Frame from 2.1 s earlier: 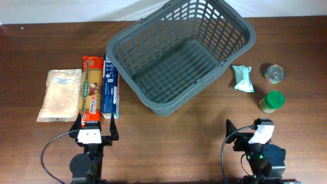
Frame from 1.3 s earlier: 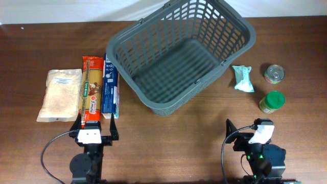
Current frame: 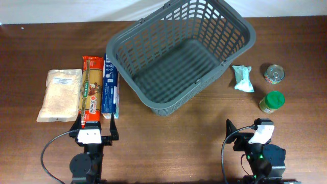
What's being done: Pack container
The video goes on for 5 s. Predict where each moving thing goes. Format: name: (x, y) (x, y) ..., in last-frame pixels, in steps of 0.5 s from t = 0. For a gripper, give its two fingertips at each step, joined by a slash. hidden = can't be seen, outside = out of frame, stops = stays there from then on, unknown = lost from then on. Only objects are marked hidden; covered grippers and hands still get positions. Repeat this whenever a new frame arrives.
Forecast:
robot's left gripper: (84, 115)/(112, 114) (84, 115)/(112, 114) (84, 115)/(112, 114) (84, 115)/(112, 114) (84, 115)/(112, 114) (84, 114)/(113, 114) (78, 101)/(109, 103) (69, 53)/(101, 56) (74, 52)/(105, 56) (73, 60)/(103, 62) (61, 36)/(94, 39)
robot's right gripper: (229, 120)/(253, 121) (229, 120)/(253, 121) (229, 120)/(253, 121) (229, 120)/(253, 121) (229, 120)/(253, 121) (229, 120)/(253, 120) (237, 112)/(265, 114) (255, 73)/(291, 73) (275, 52)/(308, 61) (270, 26)/(297, 35) (244, 23)/(267, 23)

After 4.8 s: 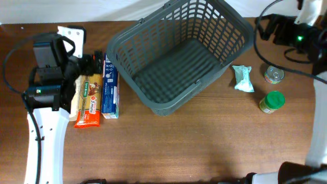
grey plastic basket: (181, 55) (181, 55) (181, 55) (181, 55) (181, 55) (179, 55) (178, 54) (179, 51) (182, 47) (183, 45) (187, 46)
robot's left gripper: (68, 48)/(99, 50) (60, 35)/(93, 38) stops
robot's right gripper: (255, 21)/(280, 23) (237, 25)/(256, 23) (236, 25)/(253, 22) (235, 23)/(249, 21) (239, 25)/(246, 24) (239, 31)/(243, 31) (241, 42)/(243, 42) (241, 51)/(244, 52) (243, 57)/(245, 58) (242, 59)/(245, 60) (241, 59)/(256, 66)

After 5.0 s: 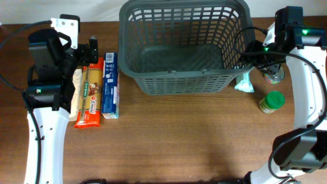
blue tissue pack: (110, 86) (110, 86) (110, 86) (110, 86) (110, 86) (105, 72) (76, 17) (146, 17) (187, 29) (183, 38) (177, 50)
robot's left gripper: (60, 36)/(93, 38) (60, 36)/(93, 38) (64, 35)/(96, 39) (93, 76)/(116, 75) (100, 88)/(118, 88) (109, 90)/(112, 90) (74, 4)/(79, 6) (159, 5)/(160, 10) (177, 30)/(177, 34) (175, 39)/(176, 43) (172, 20)/(183, 43)
robot's right gripper: (241, 59)/(256, 66) (257, 18)/(279, 23) outside outside outside outside outside outside outside outside outside

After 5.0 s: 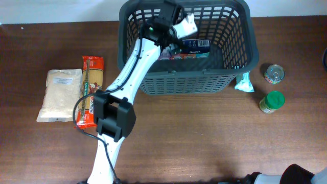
orange spaghetti packet: (90, 92) (90, 92) (90, 92) (90, 92) (90, 92) (94, 89) (87, 74) (61, 27) hidden (193, 26) (185, 41)
robot's left gripper: (172, 20)/(183, 43) outside/(116, 0) (61, 64)/(87, 67) (79, 90)/(102, 90) (82, 93)/(104, 93) (94, 91)/(102, 92) (90, 84)/(92, 84) outside (172, 3)/(173, 5) (189, 44)/(189, 46) (181, 53)/(182, 55)

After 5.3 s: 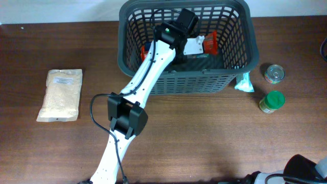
orange spaghetti packet: (179, 49) (179, 53) (179, 58) (179, 62) stops
beige bag of grains: (61, 96) (61, 96) (61, 96) (61, 96) (61, 96) (61, 96) (62, 96) (58, 83) (86, 29) (161, 16) (185, 45)
robot's left gripper: (177, 49)/(178, 57) (166, 21)/(179, 47) (25, 17)/(63, 24) (53, 84)/(78, 82) (39, 94)/(62, 89) (48, 93)/(69, 89) (58, 93)/(60, 93) (60, 85)/(60, 85) outside (175, 3)/(175, 3) (187, 48)/(187, 48)

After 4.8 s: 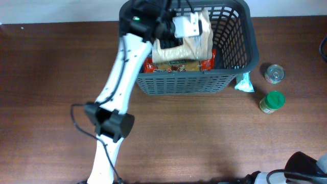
beige bag of grains: (183, 39) (187, 55) (184, 66) stops
robot's left gripper: (184, 36)/(184, 36) (185, 42)/(188, 50) (168, 6)/(187, 28) outside (7, 28)/(42, 23) (14, 35)/(47, 30) stops
robot's right gripper: outside outside outside (318, 70)/outside (282, 86)/(304, 103) (268, 87)/(291, 101) (264, 93)/(285, 105) (263, 94)/(283, 106) (262, 97)/(282, 108) (262, 100)/(278, 110) (260, 101)/(278, 112)

